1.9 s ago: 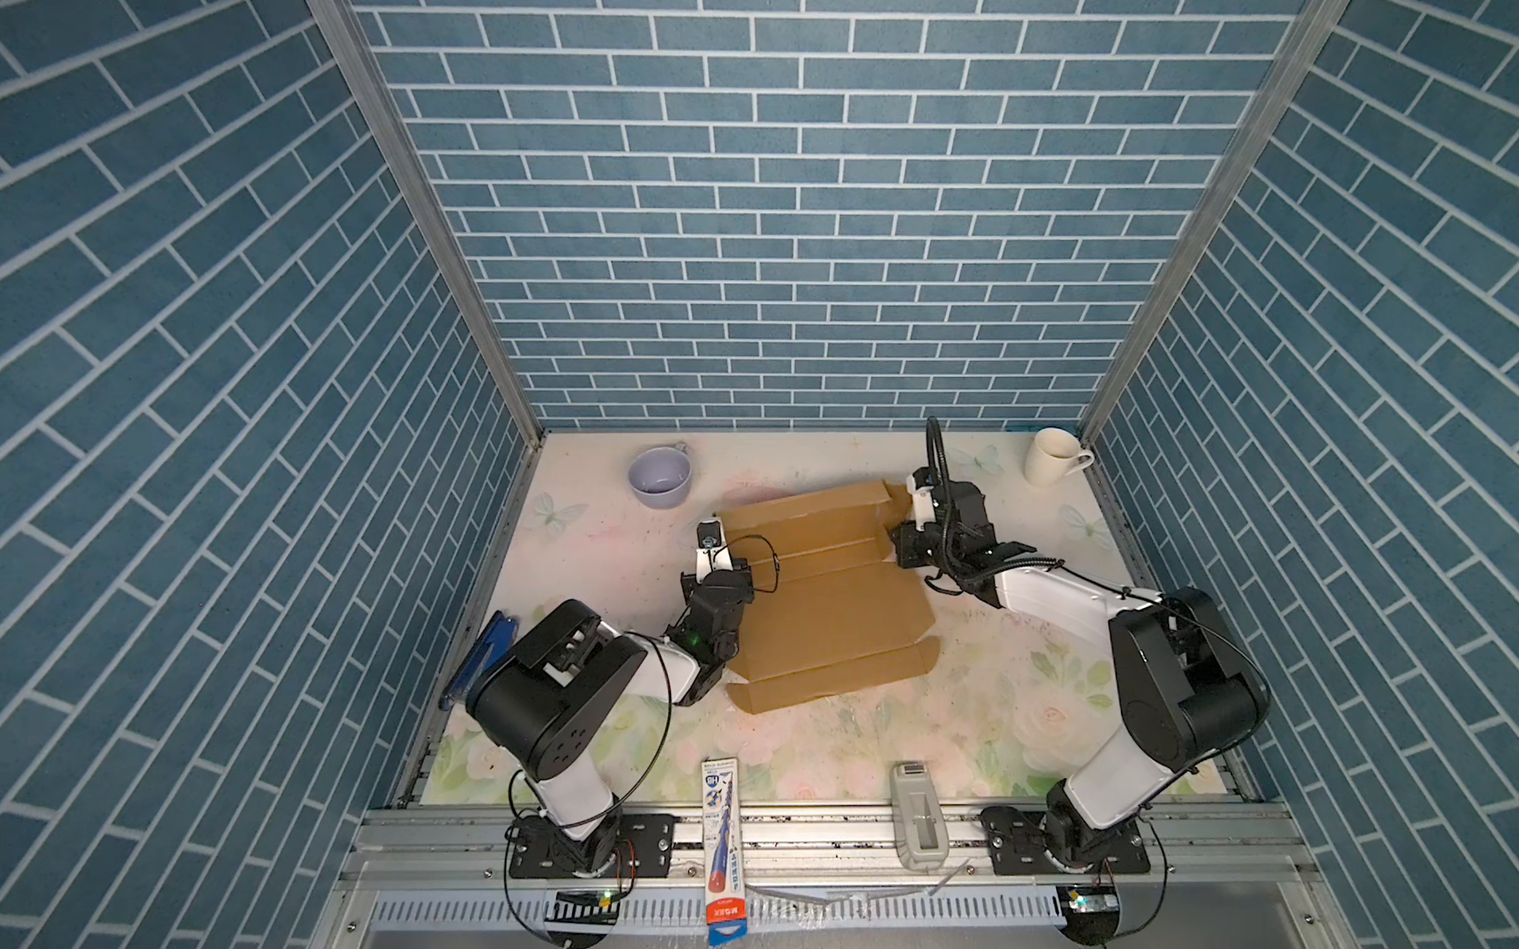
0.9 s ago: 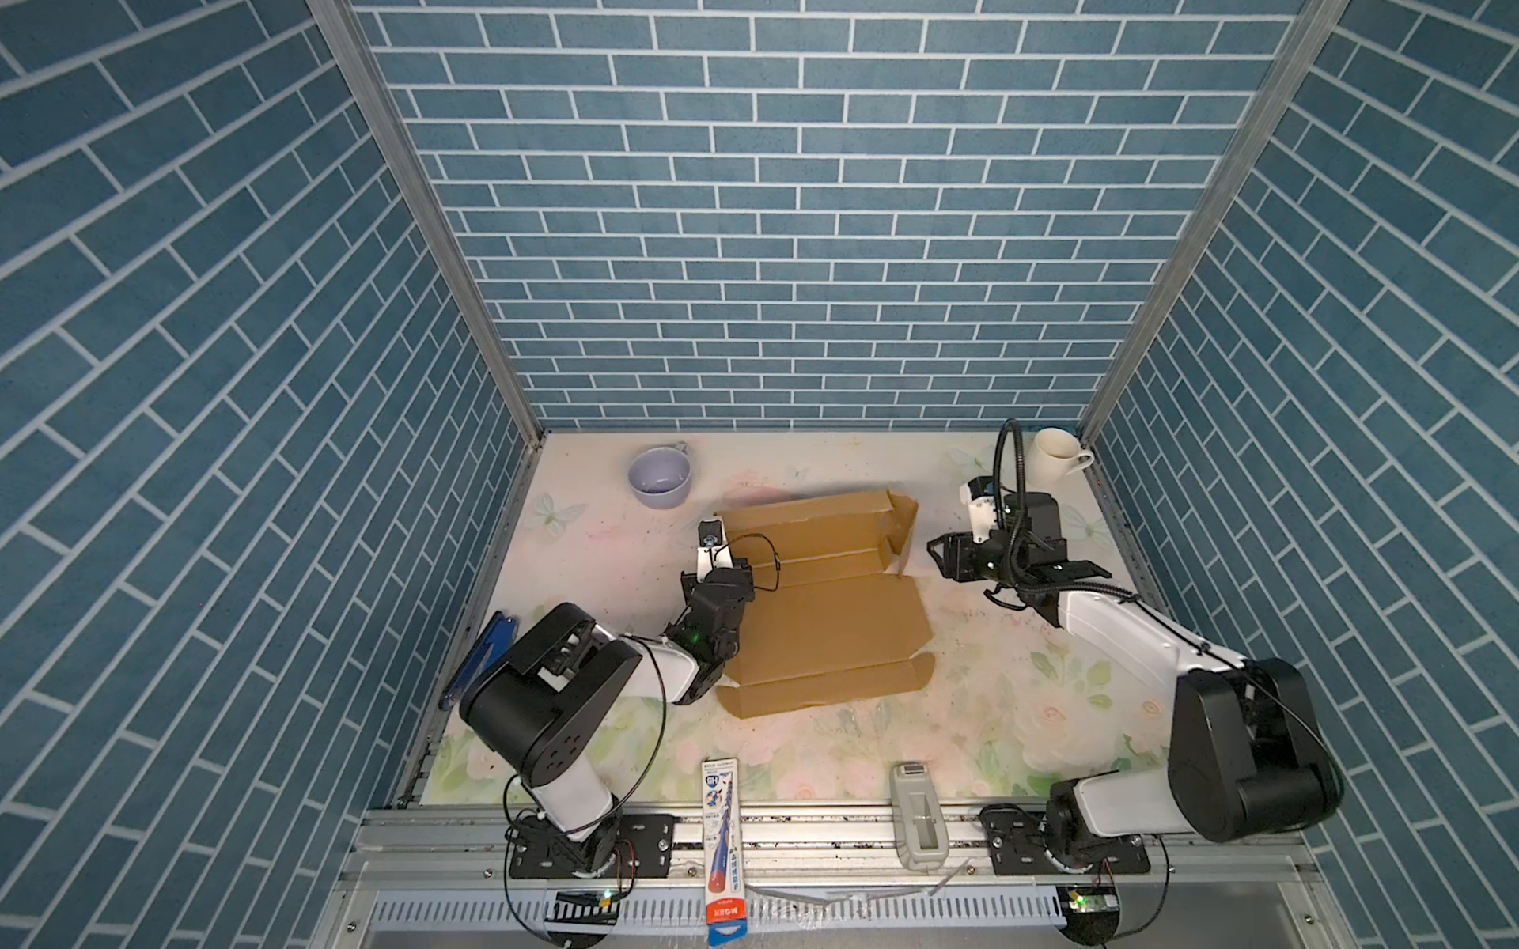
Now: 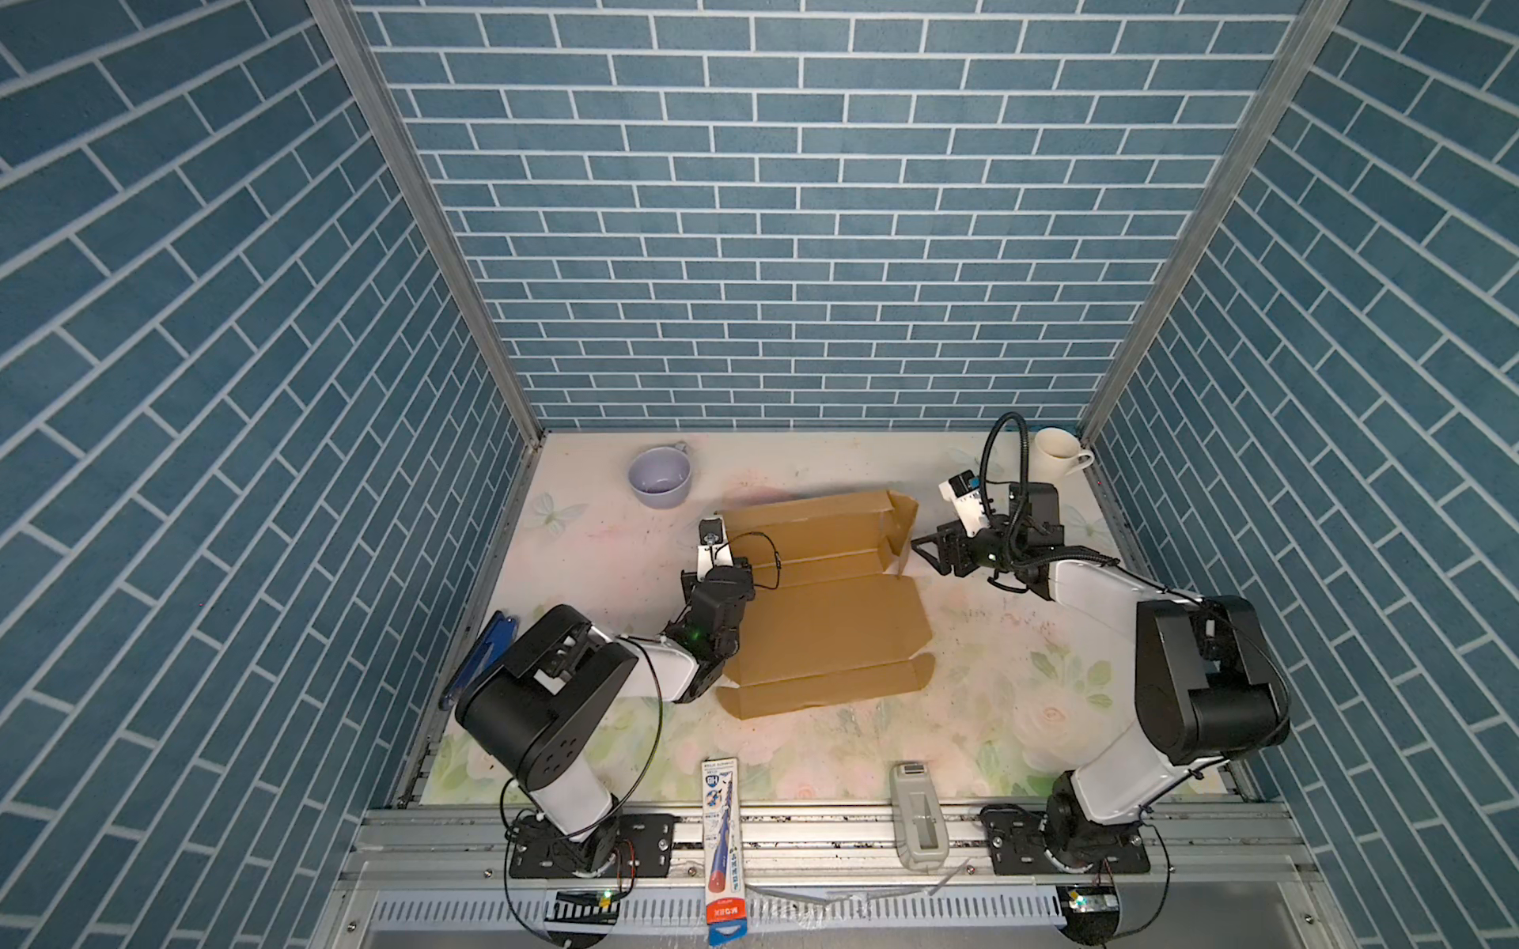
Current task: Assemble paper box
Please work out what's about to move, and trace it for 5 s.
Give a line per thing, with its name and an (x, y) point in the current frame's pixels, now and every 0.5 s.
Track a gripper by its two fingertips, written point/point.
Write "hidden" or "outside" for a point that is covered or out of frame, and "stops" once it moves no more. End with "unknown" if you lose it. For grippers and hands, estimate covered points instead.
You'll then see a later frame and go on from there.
right gripper: (914, 553)/(911, 541) (906, 545)/(903, 534) (893, 546)/(889, 537) (879, 547)/(874, 537) (883, 534)/(879, 524) stops

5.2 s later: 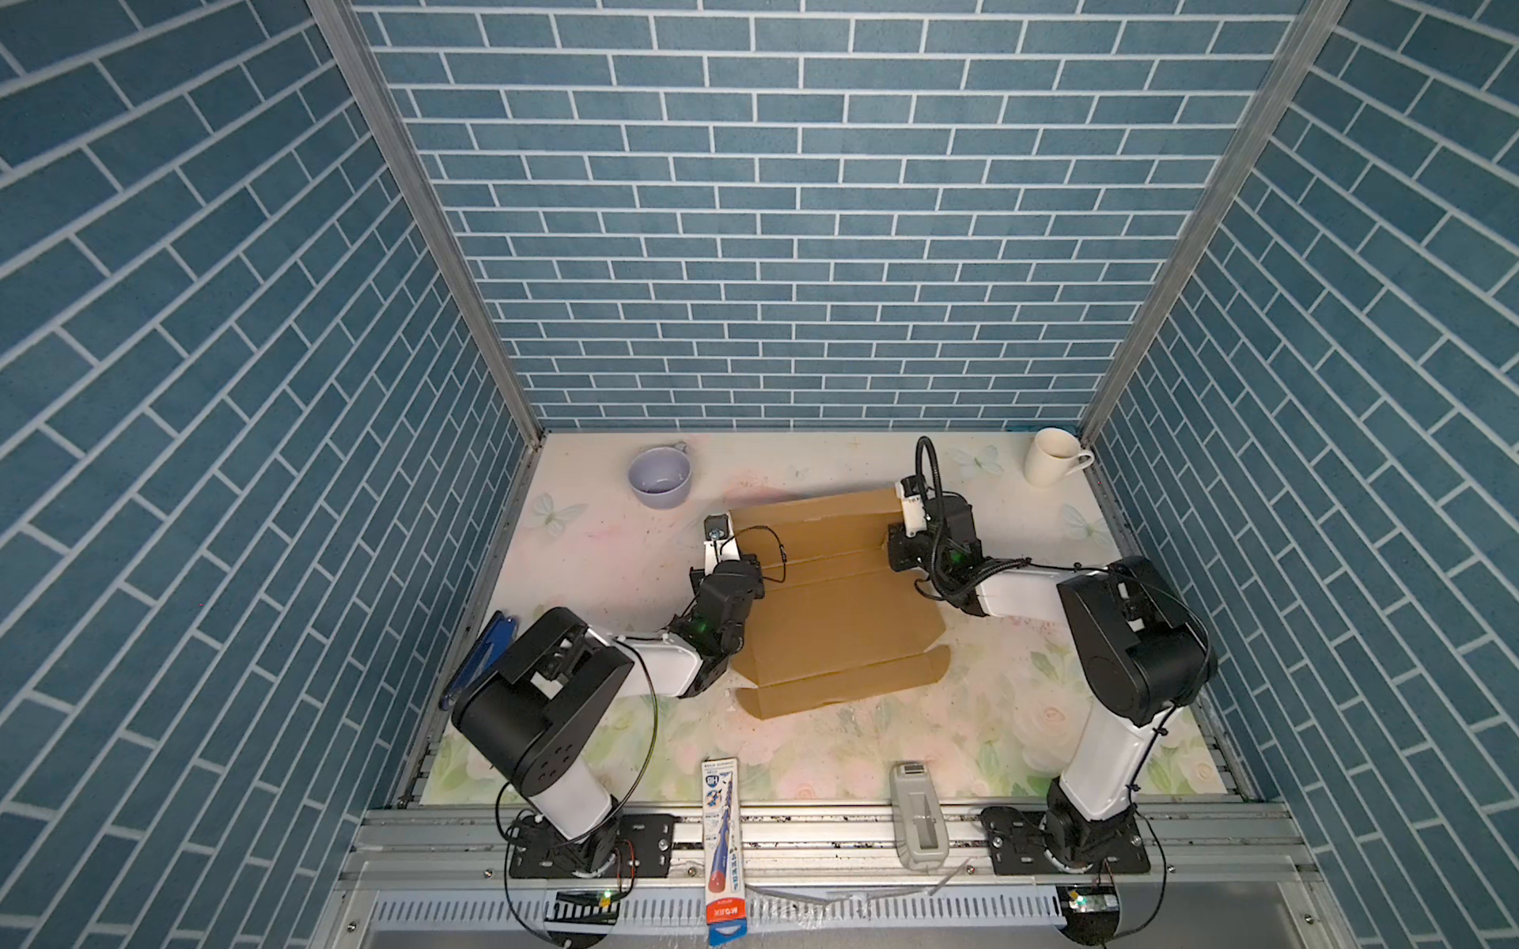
brown cardboard box: (833, 603) (831, 605) (831, 607) (833, 605) (833, 604) (831, 605) (828, 609) (827, 602) (823, 586) (820, 574) (824, 569)
left gripper: (733, 562)/(743, 560) (733, 562)/(743, 560) (733, 562)/(743, 560) (733, 562)/(743, 560) (733, 562)/(743, 560) (733, 562)/(743, 560) (735, 559)/(745, 558) (743, 546)/(752, 547) (751, 529)/(760, 531) (751, 516)/(760, 518) (741, 494)/(751, 496)
right gripper: (890, 541)/(890, 527) (878, 548)/(873, 534) (888, 546)/(883, 531) (895, 560)/(890, 546) (896, 556)/(894, 542) (896, 554)/(893, 540) (900, 555)/(895, 539) (915, 556)/(909, 537) (926, 553)/(920, 533) (931, 552)/(924, 531) (938, 544)/(931, 525)

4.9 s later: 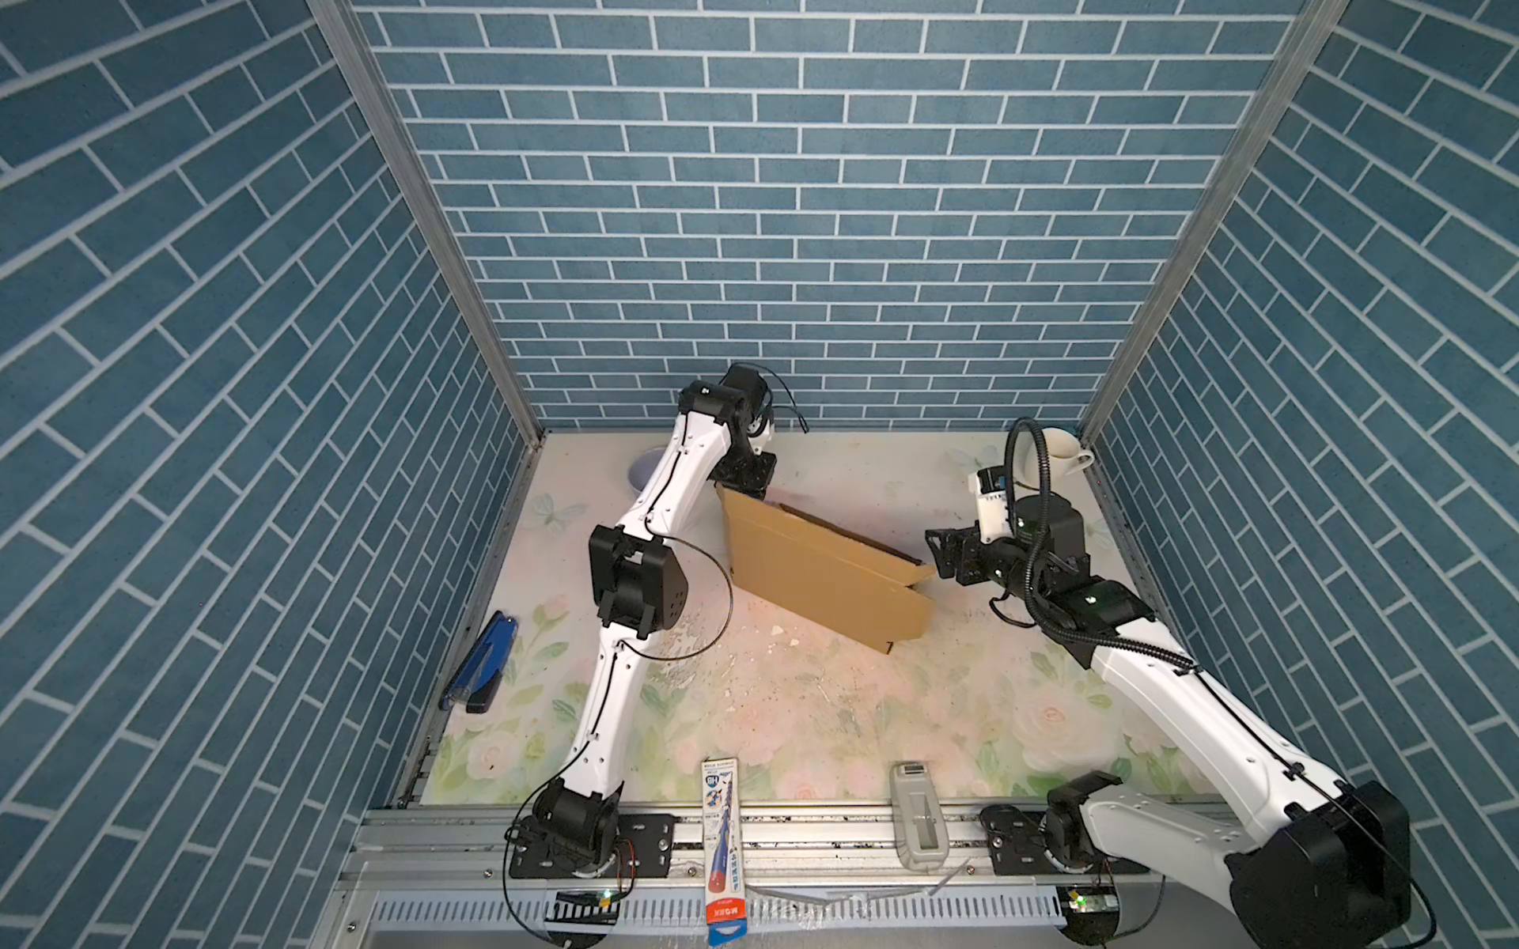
left gripper: (748, 498)/(757, 501) (712, 477)/(729, 479) (736, 523)/(750, 526) (760, 568)/(771, 572) (771, 587)/(780, 593) (769, 559)/(777, 567) (757, 547)/(764, 557) (720, 573)/(729, 584) (696, 594)/(705, 606) (698, 608)/(707, 620) (699, 610)/(708, 622)
right gripper: (933, 550)/(926, 531) (959, 517)/(954, 498) (943, 534)/(939, 516) (928, 550)/(925, 535) (910, 580)/(908, 566) (890, 626)/(887, 613) (877, 625)/(872, 614) (869, 564)/(863, 554) (860, 527)/(853, 517) stops

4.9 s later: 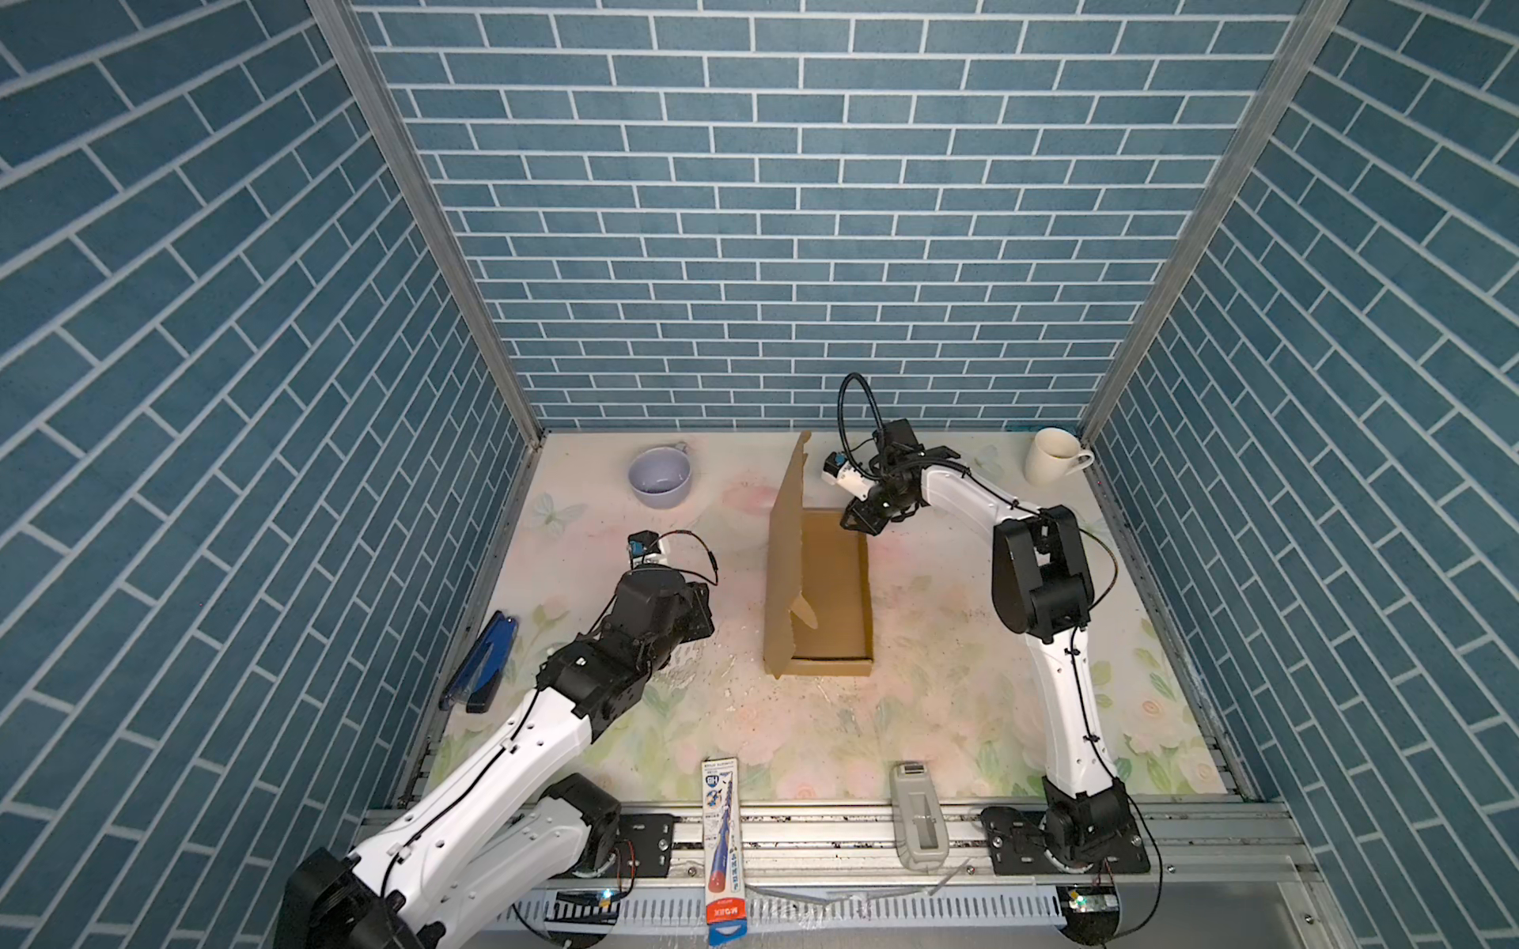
right gripper: (847, 529)/(840, 520) (874, 546)/(867, 533) (892, 577)/(885, 562) (894, 577)/(887, 562) (890, 579)/(883, 565) (888, 579)/(881, 565) (888, 577)/(881, 562) (897, 577)/(890, 560) (904, 565)/(896, 549) (911, 553)/(902, 538) (916, 542)/(906, 528)

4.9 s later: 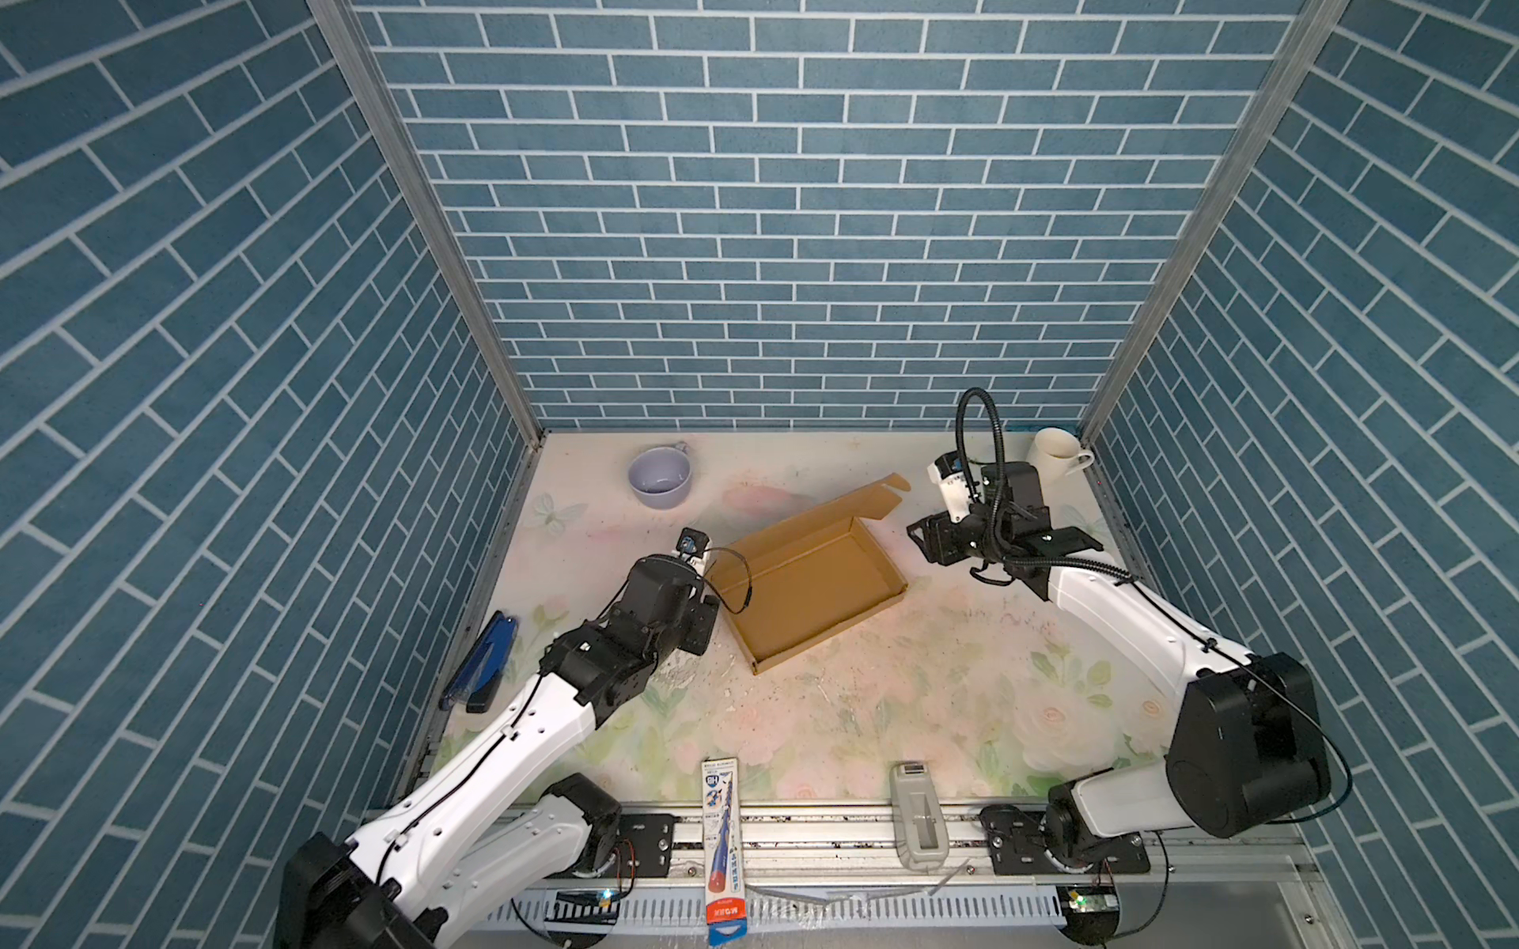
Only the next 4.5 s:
left gripper: (703, 612)/(712, 622) (713, 600)/(722, 607) (718, 588)/(728, 593) (718, 578)/(728, 583) (714, 563)/(723, 566) (714, 558)/(723, 560) (710, 564)/(720, 567) (706, 576)/(716, 579) (703, 593)/(713, 596) (703, 601)/(712, 603)
right gripper: (916, 543)/(907, 529) (913, 539)/(904, 525) (906, 527)/(897, 513) (896, 509)/(888, 499) (891, 510)/(884, 500) (888, 516)/(881, 504) (884, 532)/(876, 520) (880, 554)/(873, 542) (878, 582)/(871, 568) (902, 612)/(890, 587)

